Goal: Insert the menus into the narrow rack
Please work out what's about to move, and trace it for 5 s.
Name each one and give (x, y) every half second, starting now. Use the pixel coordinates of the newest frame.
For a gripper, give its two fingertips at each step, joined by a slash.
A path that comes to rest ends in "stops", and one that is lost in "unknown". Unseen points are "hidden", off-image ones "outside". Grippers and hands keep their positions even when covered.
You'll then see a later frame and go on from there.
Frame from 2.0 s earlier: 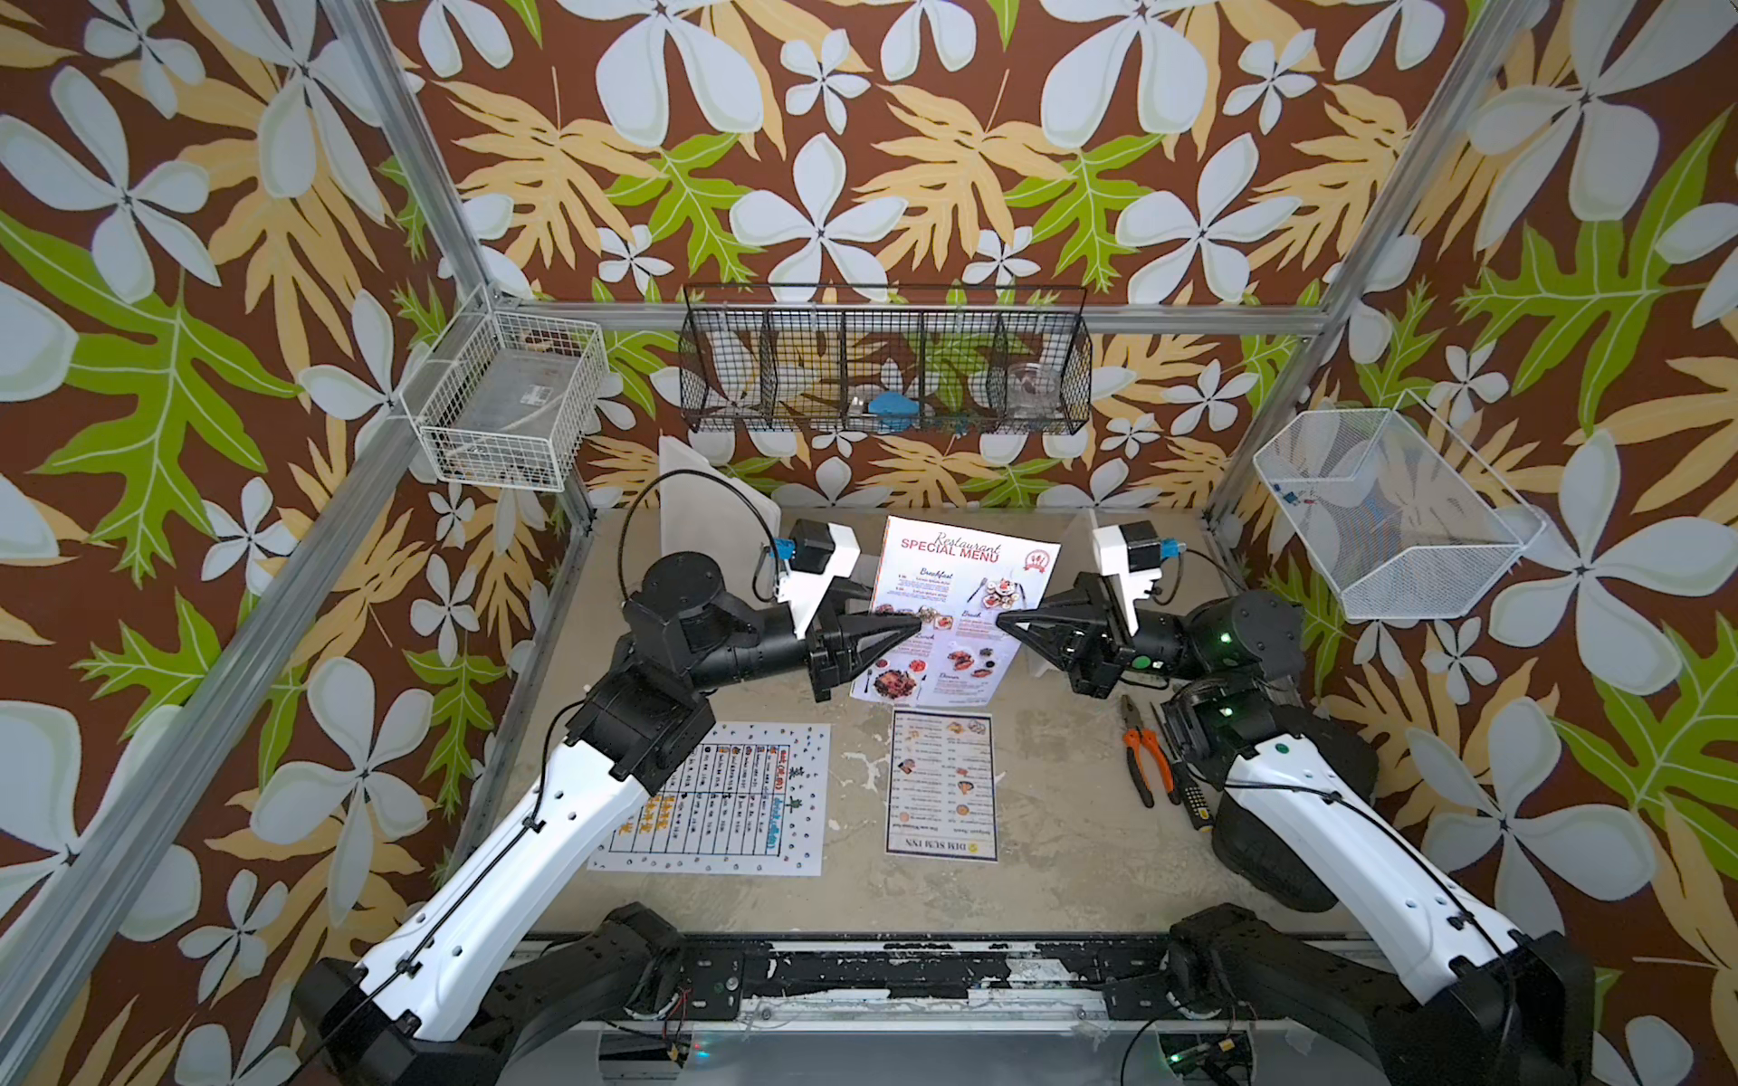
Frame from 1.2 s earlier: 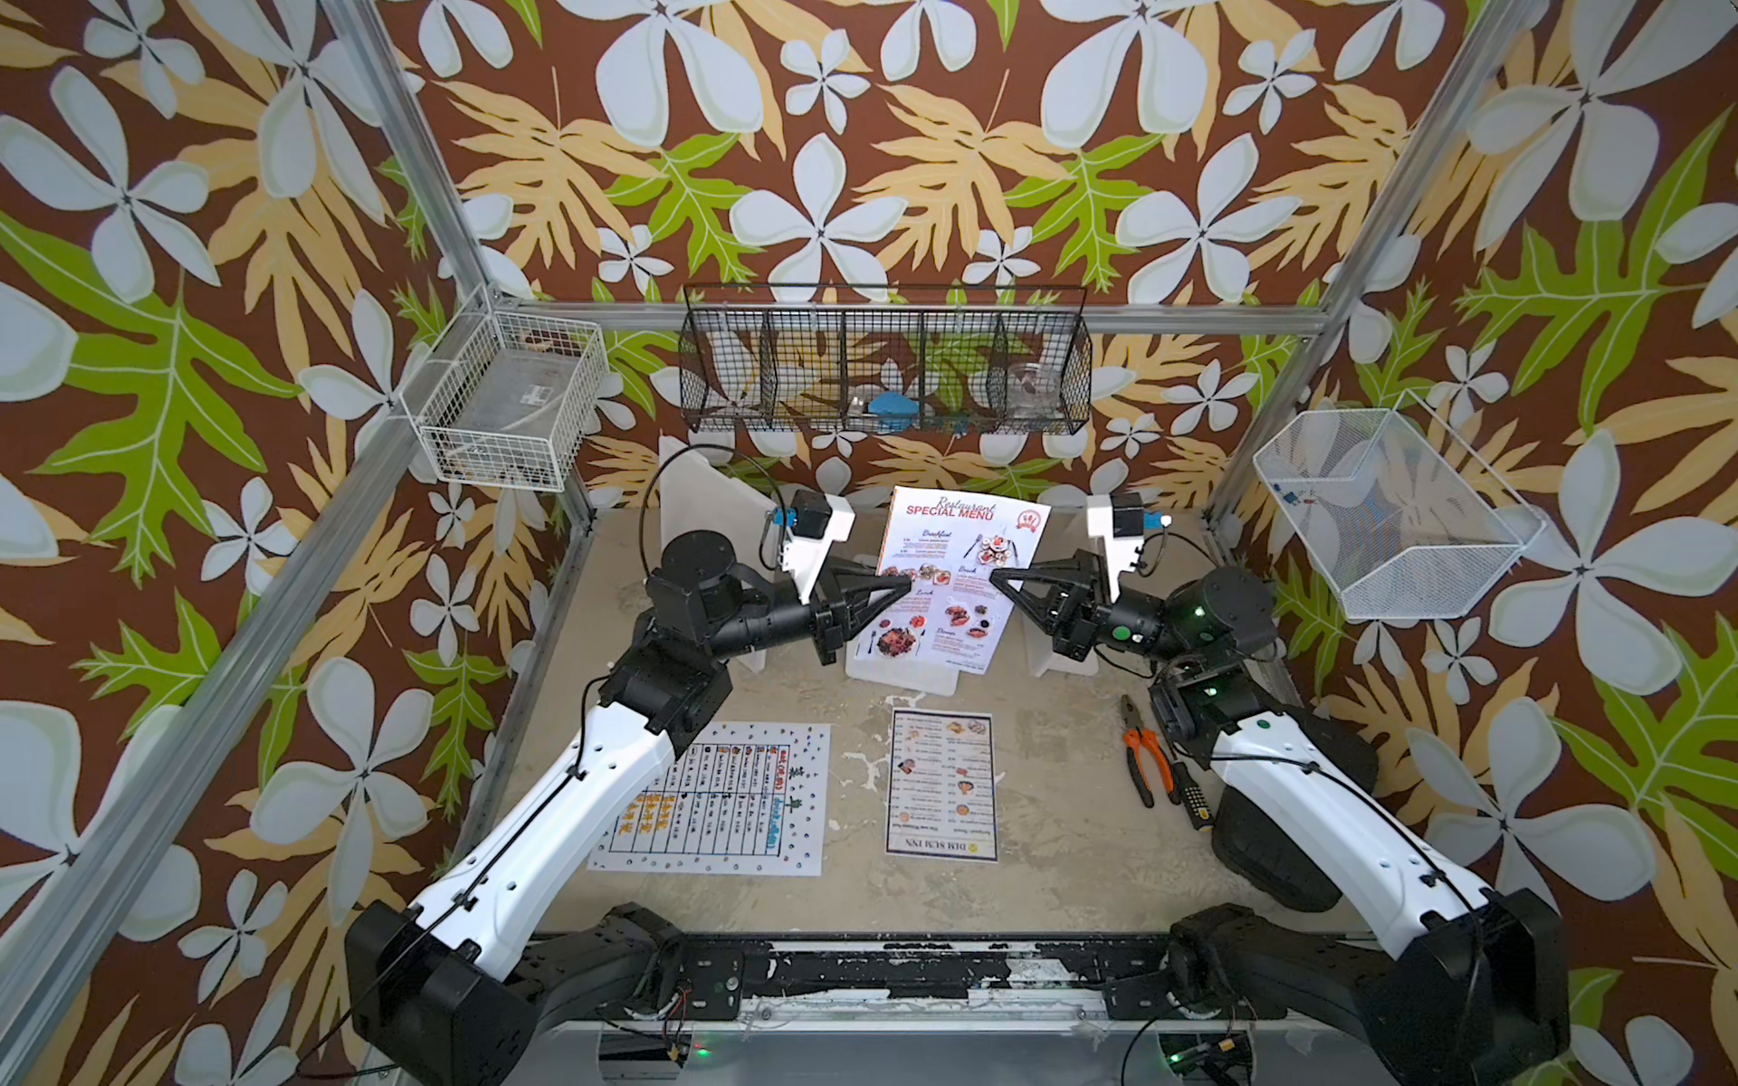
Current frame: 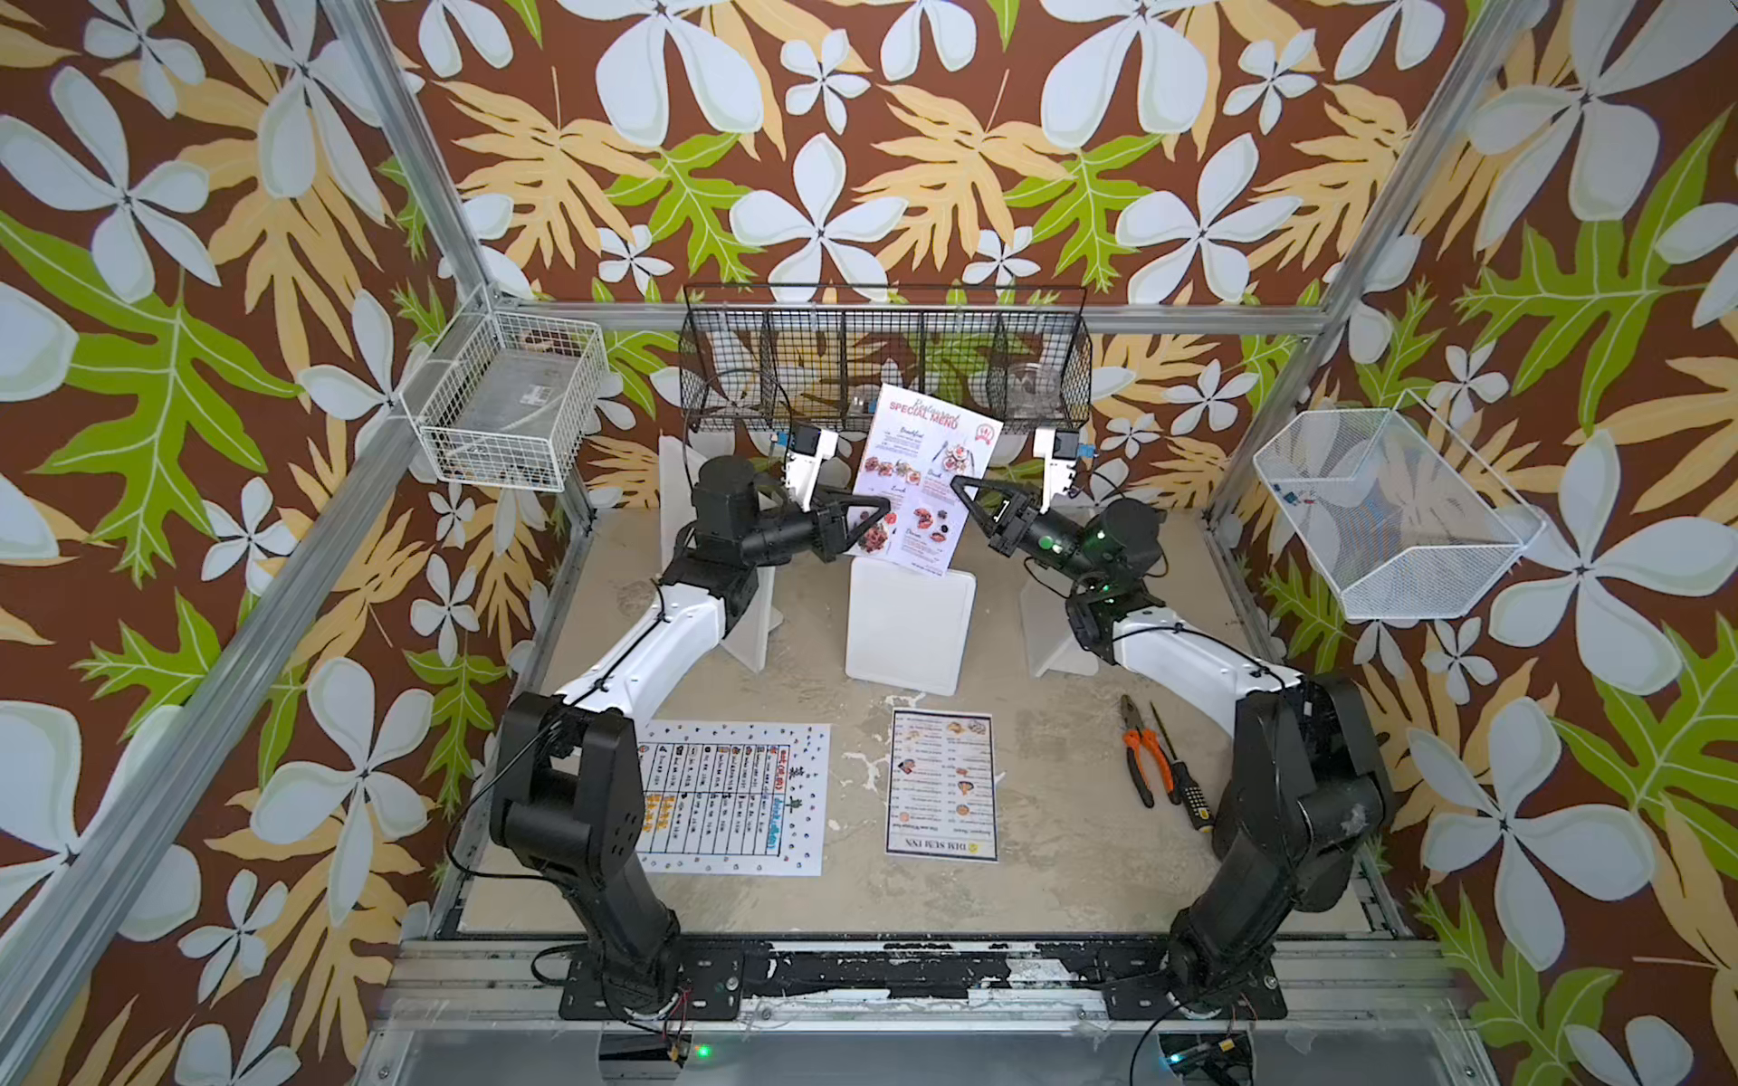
robot's right gripper: (955, 480)/(955, 480) (949, 475)/(949, 474) (944, 466)/(945, 466) (940, 478)/(941, 478) (948, 486)/(948, 486) (953, 485)/(954, 485) (958, 494)/(958, 494) (967, 500)/(968, 500) (968, 506)/(969, 506) stops

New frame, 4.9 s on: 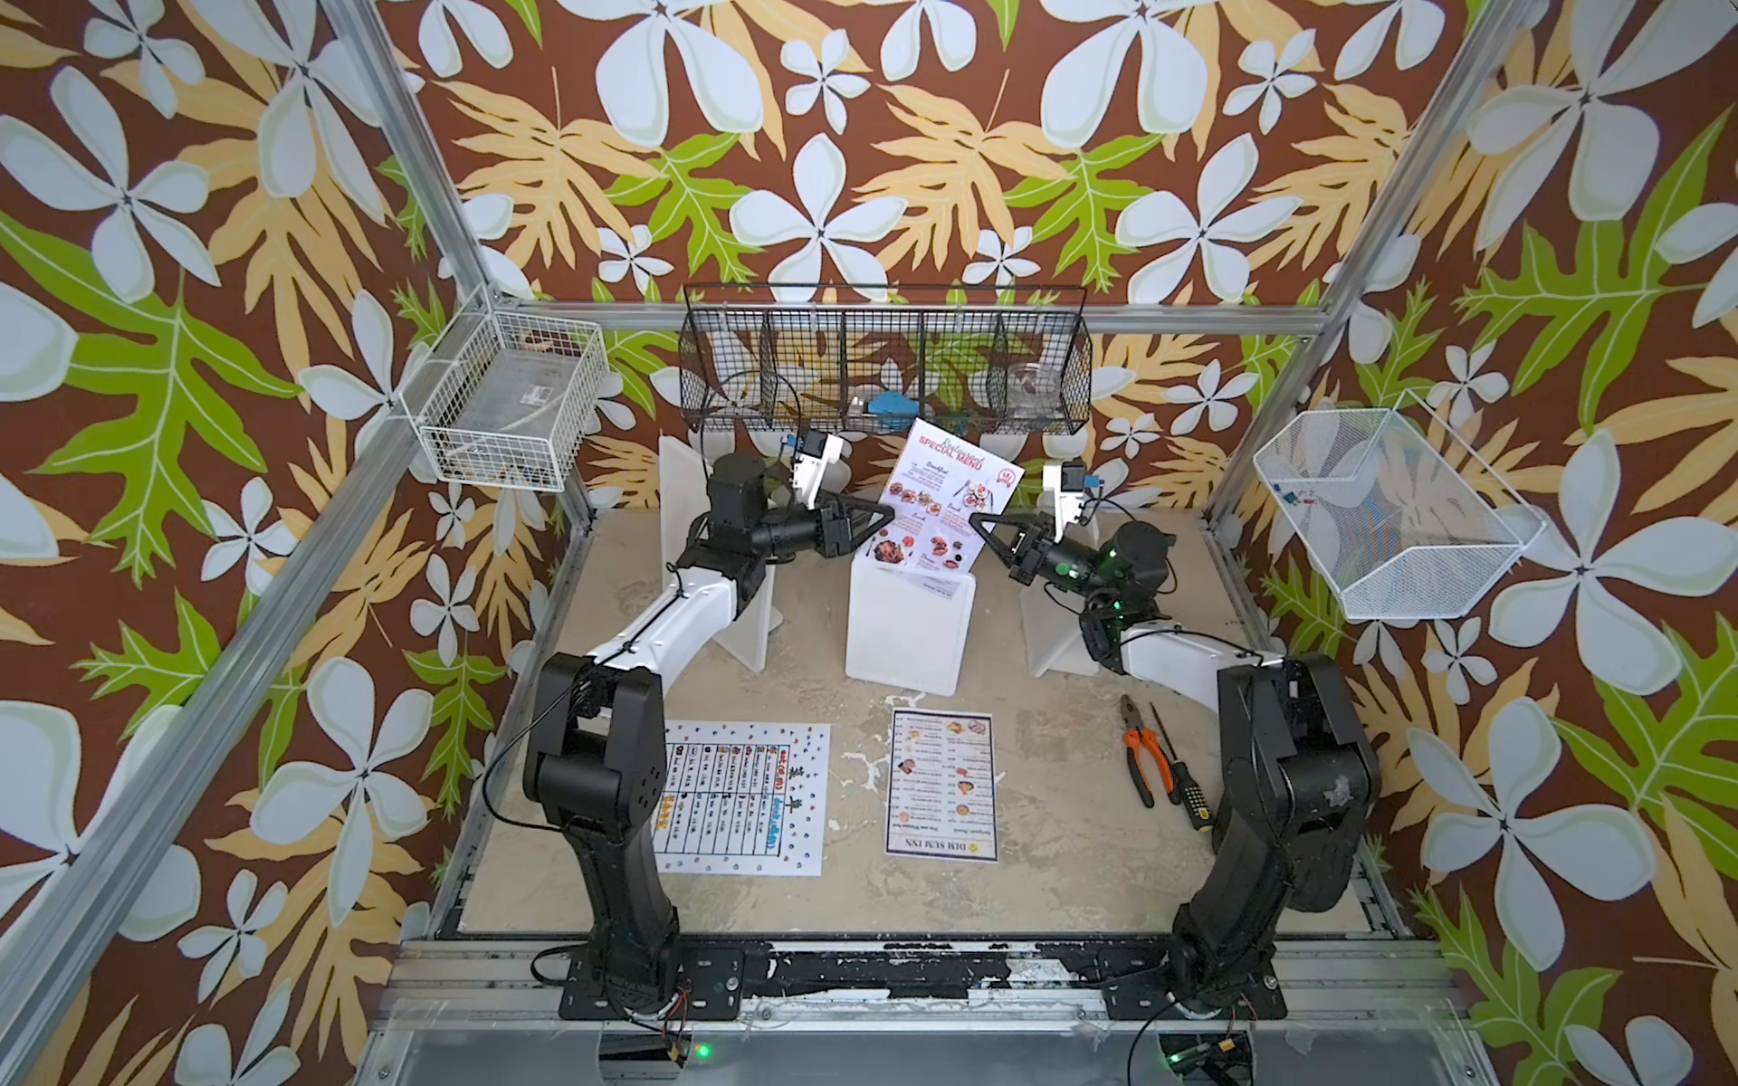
special menu sheet with food photos: (934, 510) (931, 513) (931, 513) (932, 512) (934, 514) (930, 525) (923, 542) (918, 559) (916, 584) (911, 617) (910, 624)

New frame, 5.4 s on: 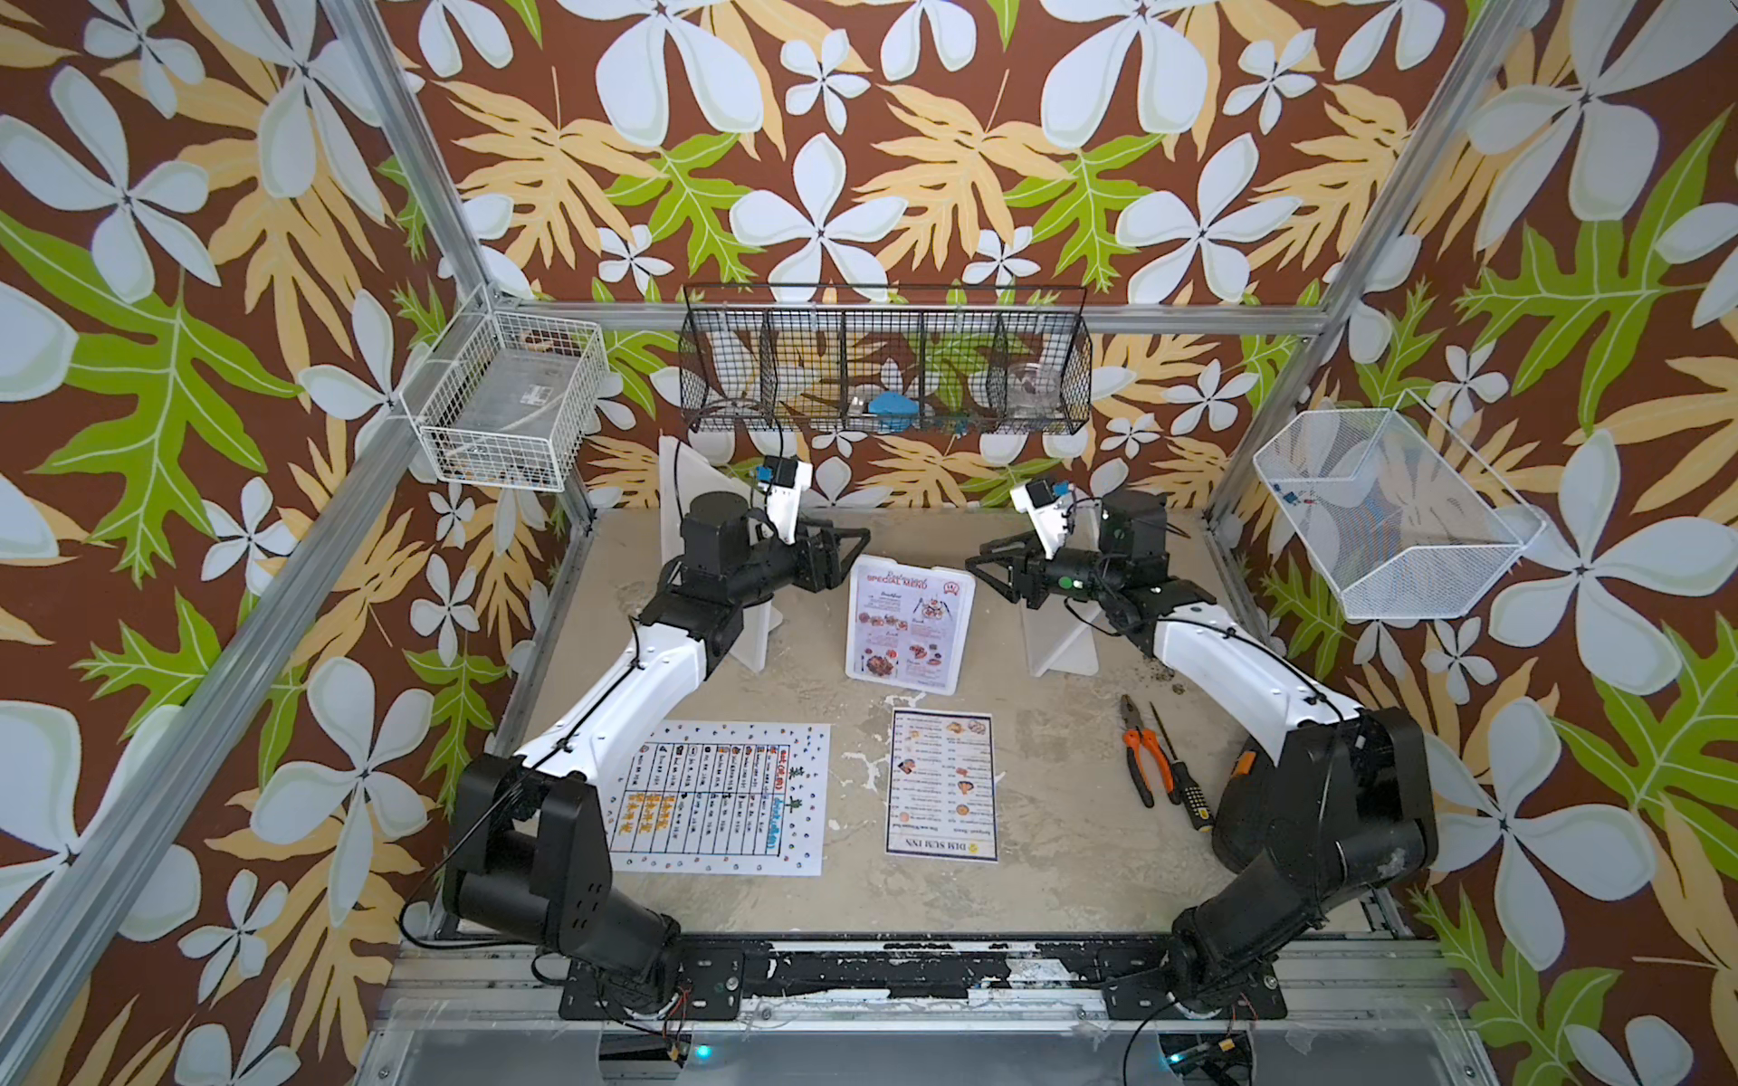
special menu sheet with food photos: (910, 624) (910, 624) (910, 624) (910, 622) (914, 613) (929, 597) (955, 572) (985, 538) stops
first small white menu rack: (910, 624) (910, 624) (910, 624) (910, 624) (914, 615) (931, 600) (958, 575) (988, 541) stops
robot's left gripper: (834, 527)/(869, 536) (851, 633)/(883, 639) (862, 660)/(888, 663) (864, 643)/(891, 645) (866, 625)/(892, 625) (890, 607)/(915, 608) (882, 605)/(909, 607) (870, 613)/(898, 615) (861, 623)/(892, 626) (881, 631)/(915, 638) (951, 647)/(985, 661)
robot's right gripper: (966, 563)/(980, 551) (970, 632)/(988, 621) (957, 661)/(978, 654) (952, 615)/(972, 602) (951, 589)/(963, 578) (967, 586)/(972, 583) (994, 560)/(1000, 559) (1018, 526)/(1025, 526) (1011, 504)/(1036, 502) (1040, 516)/(1097, 513) (1091, 565)/(1143, 577)

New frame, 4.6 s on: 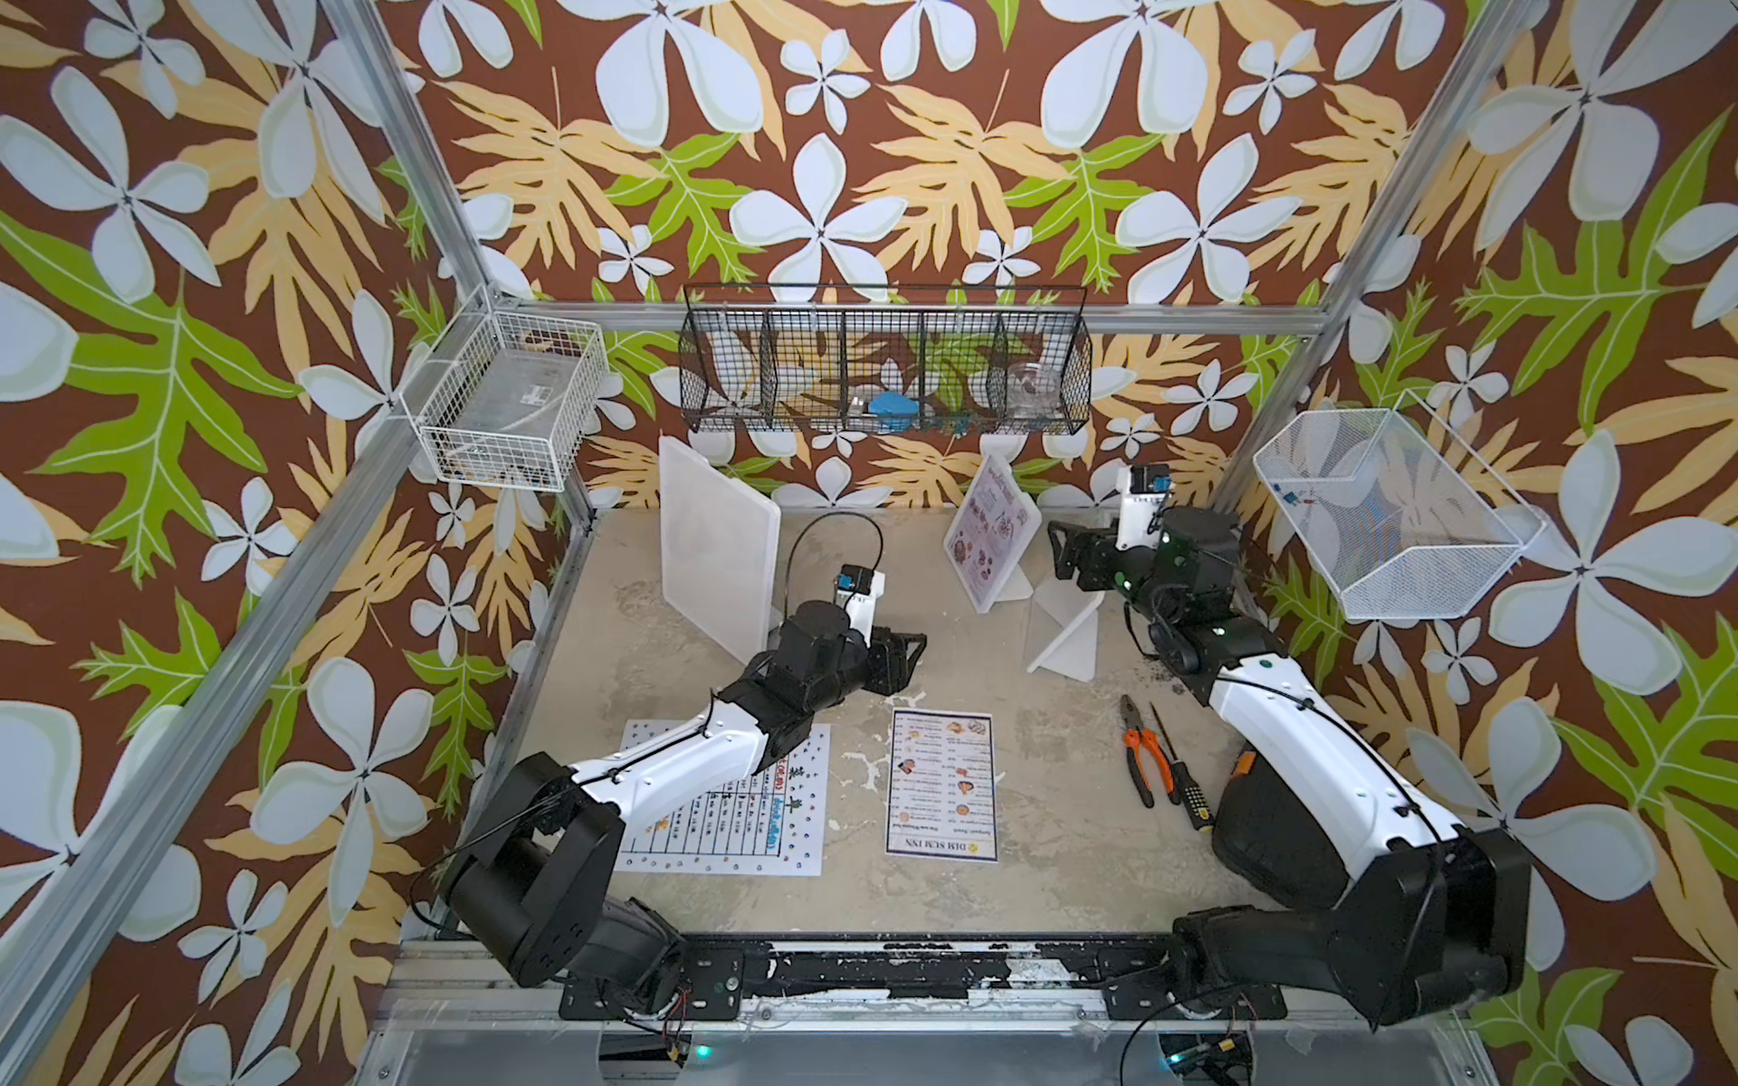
second small white menu rack: (1073, 600) (1073, 600) (1073, 600) (1070, 600) (1068, 600) (1050, 604) (1023, 620) (994, 638) (931, 624) (918, 638) (916, 640)
robot's left gripper: (892, 634)/(925, 642) (962, 651)/(996, 664) (973, 652)/(1008, 667) (970, 657)/(1005, 672) (964, 656)/(998, 671) (955, 649)/(989, 663) (916, 627)/(951, 639) (880, 622)/(916, 630) (841, 629)/(900, 638) (818, 645)/(882, 649) (816, 644)/(881, 652)
robot's right gripper: (1052, 525)/(1111, 523) (1088, 563)/(1140, 576) (1081, 572)/(1117, 583) (1077, 585)/(1101, 592) (1090, 590)/(1102, 593) (1087, 601)/(1091, 601) (1080, 614)/(1086, 614) (1037, 630)/(1042, 627) (979, 604)/(982, 600) (964, 608)/(965, 603) (959, 621)/(962, 605)

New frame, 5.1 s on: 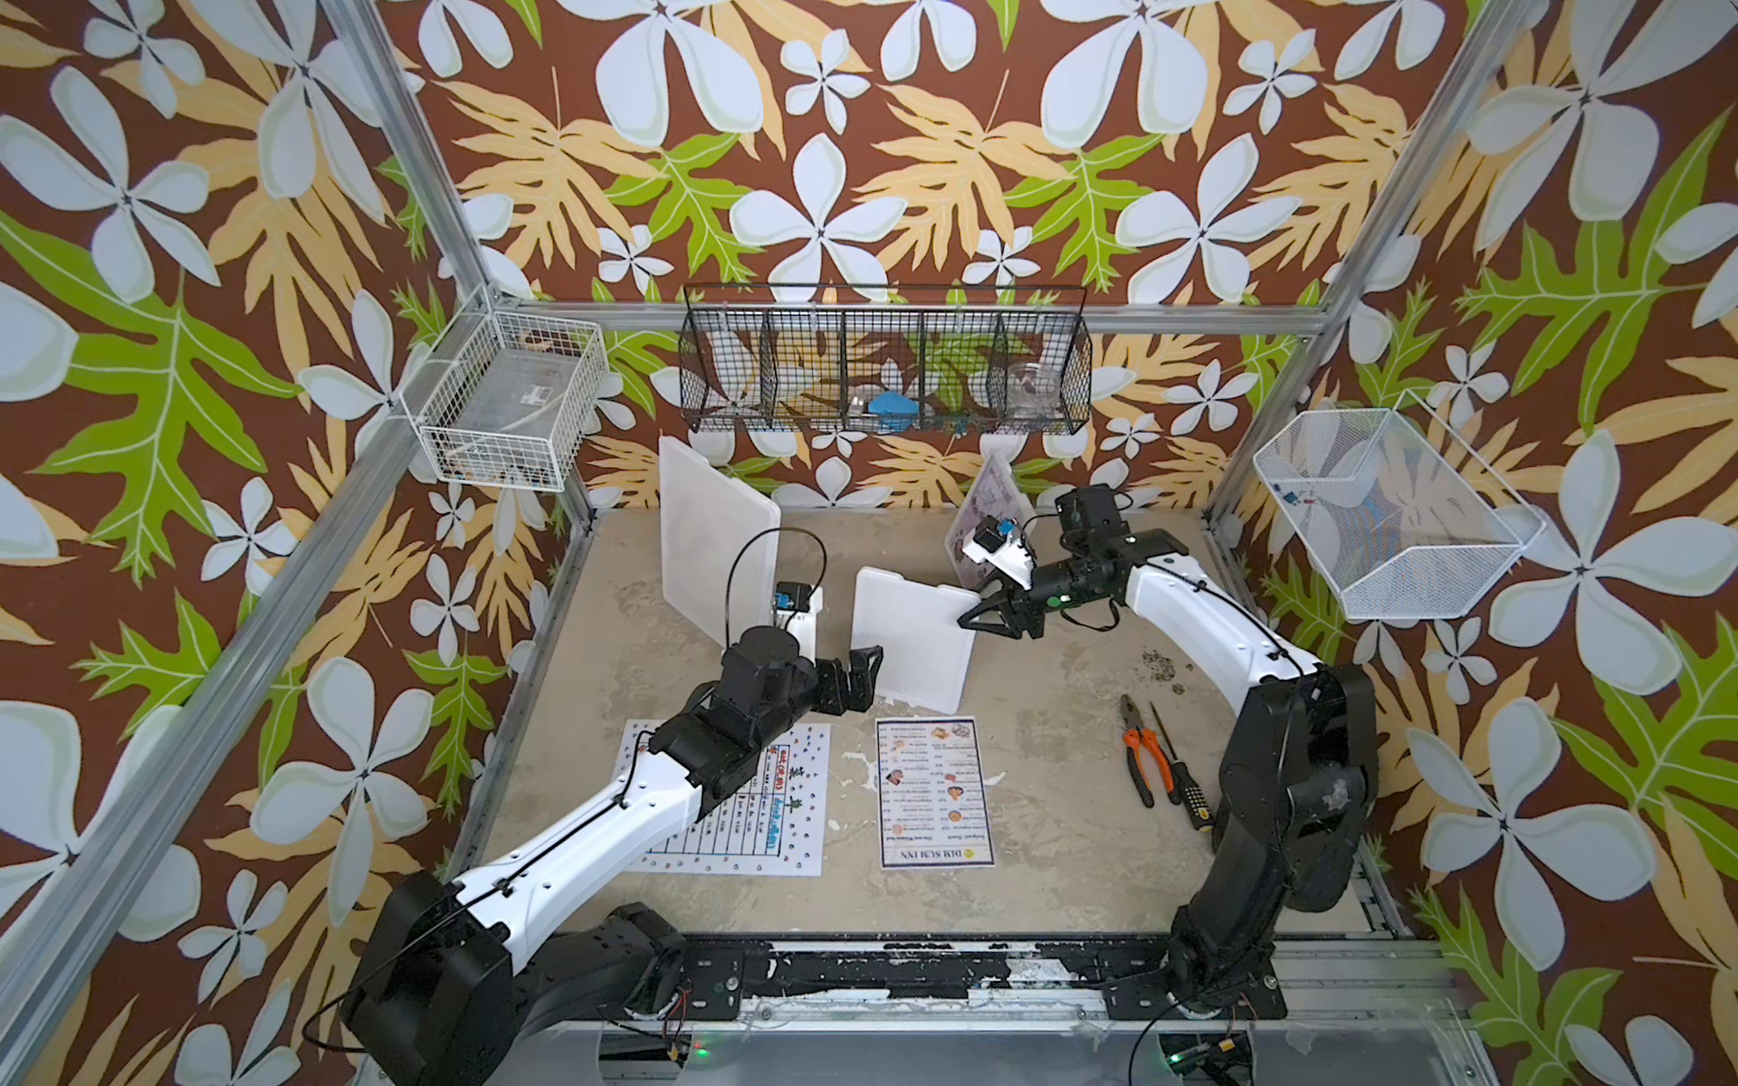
robot's left gripper: (816, 645)/(879, 653) (817, 653)/(880, 660) (812, 658)/(875, 662) (826, 702)/(887, 708) (842, 769)/(900, 768) (852, 789)/(904, 786) (864, 794)/(902, 792) (872, 794)/(906, 792) (877, 791)/(915, 789) (885, 788)/(927, 786) (893, 788)/(937, 788)
robot's right gripper: (959, 623)/(964, 603) (971, 610)/(982, 591) (974, 607)/(987, 588) (1001, 647)/(1024, 634) (983, 745)/(1032, 739) (976, 769)/(1023, 775) (974, 772)/(1004, 779) (974, 778)/(999, 785) (968, 784)/(985, 790) (962, 792)/(976, 797) (954, 792)/(966, 798)

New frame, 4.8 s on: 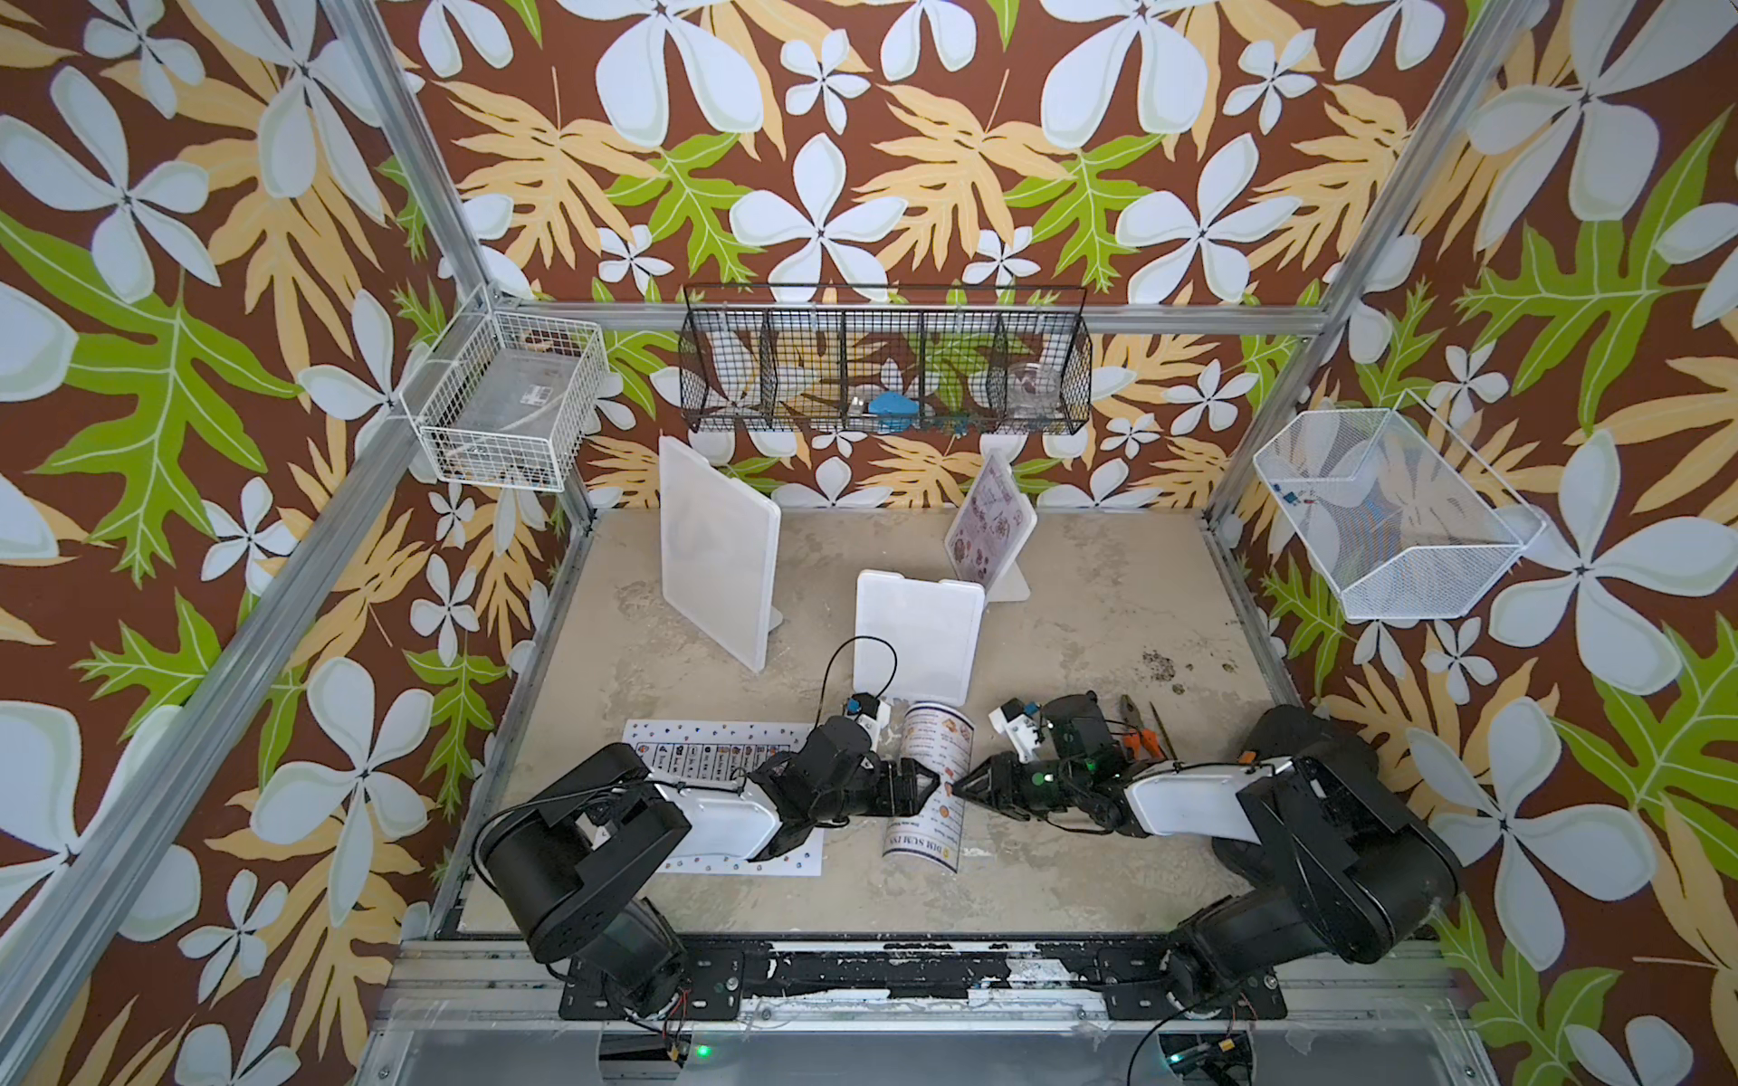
blue-bordered dim sum menu: (929, 782) (929, 782) (921, 785) (907, 789) (902, 776) (910, 745) (917, 719) (916, 712) (917, 709) (927, 677) (972, 643)
robot's left gripper: (892, 787)/(935, 787) (899, 787)/(944, 790) (899, 787)/(935, 792) (886, 797)/(917, 798) (888, 778)/(910, 771) (898, 747)/(914, 740) (905, 720)/(920, 712) (900, 715)/(915, 705) (900, 714)/(915, 704) (879, 692)/(921, 680) (820, 609)/(885, 615)
robot's right gripper: (956, 792)/(969, 798) (950, 790)/(962, 796) (950, 788)/(961, 795) (965, 766)/(985, 775) (967, 751)/(988, 763) (959, 745)/(969, 761) (945, 731)/(945, 746) (947, 728)/(943, 737) (939, 728)/(938, 733) (945, 697)/(945, 697) (1008, 654)/(1009, 654)

